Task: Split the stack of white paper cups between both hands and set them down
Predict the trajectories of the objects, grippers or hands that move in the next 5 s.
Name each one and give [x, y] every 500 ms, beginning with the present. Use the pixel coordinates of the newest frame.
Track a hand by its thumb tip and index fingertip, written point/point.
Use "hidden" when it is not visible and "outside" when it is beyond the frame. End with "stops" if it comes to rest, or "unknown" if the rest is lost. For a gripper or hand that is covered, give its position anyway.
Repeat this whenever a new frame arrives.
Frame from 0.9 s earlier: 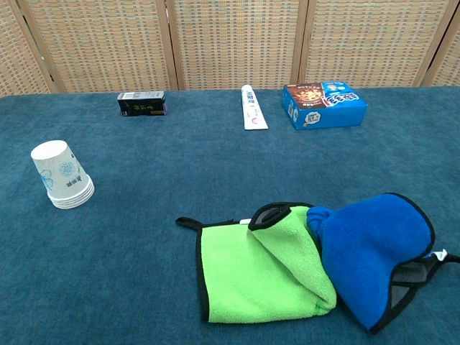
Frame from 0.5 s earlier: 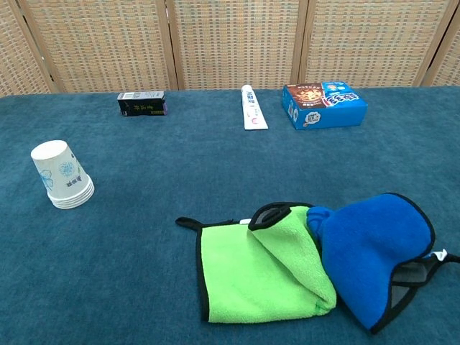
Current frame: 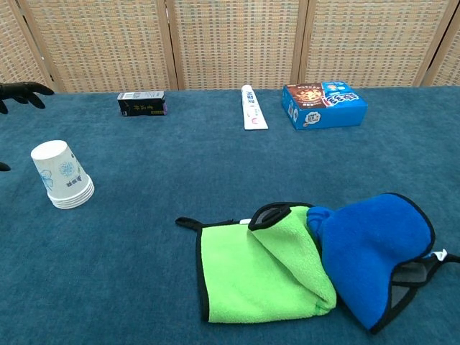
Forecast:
white paper cup with blue flowers: [62, 172] [62, 172] [61, 171] [76, 144] [125, 90] [222, 89] [258, 100] [275, 105] [278, 104] stops
stack of white paper cups with green leaves: [65, 178] [65, 178] [64, 176] [83, 150] [137, 90] [235, 89] [271, 100] [288, 105] [292, 102] stops
left robot hand: [10, 169]/[54, 93] [48, 175]/[80, 137] [47, 175]/[68, 147] [64, 149]/[74, 121] [110, 89]/[106, 66] [207, 90]/[200, 75] [245, 98]/[236, 83] [263, 105]/[253, 89] [266, 108]/[255, 92] stops
right robot hand: outside outside outside outside outside [459, 65]/[433, 32] [381, 87]/[355, 49] [330, 95]/[300, 66] [318, 91]/[285, 73] [321, 87]/[288, 69] [321, 88]/[306, 78]

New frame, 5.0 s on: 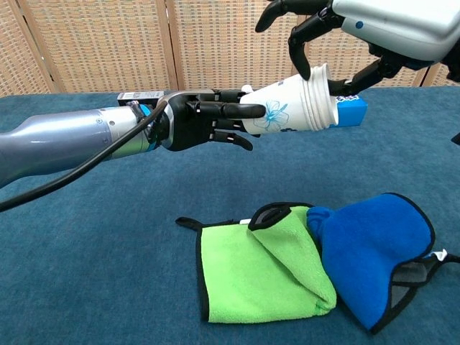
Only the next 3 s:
white paper cup with blue flowers: [280, 105] [244, 97] [156, 93] [82, 114] [51, 145] [62, 157] [65, 160]
stack of white paper cups with green leaves: [294, 101] [318, 97] [382, 111] [420, 129] [432, 149] [418, 155] [411, 155]
left robot hand: [265, 111]/[255, 94] [231, 103]/[222, 88] [142, 95]/[143, 74] [68, 115]/[76, 92] [38, 148]/[49, 123] [43, 152]/[67, 96] [23, 127]/[45, 55]
right robot hand: [321, 88]/[307, 79] [349, 79]/[336, 70] [409, 94]/[395, 91] [440, 113]/[427, 115] [443, 136]/[429, 140] [436, 138]/[373, 139] [446, 111]/[364, 81]

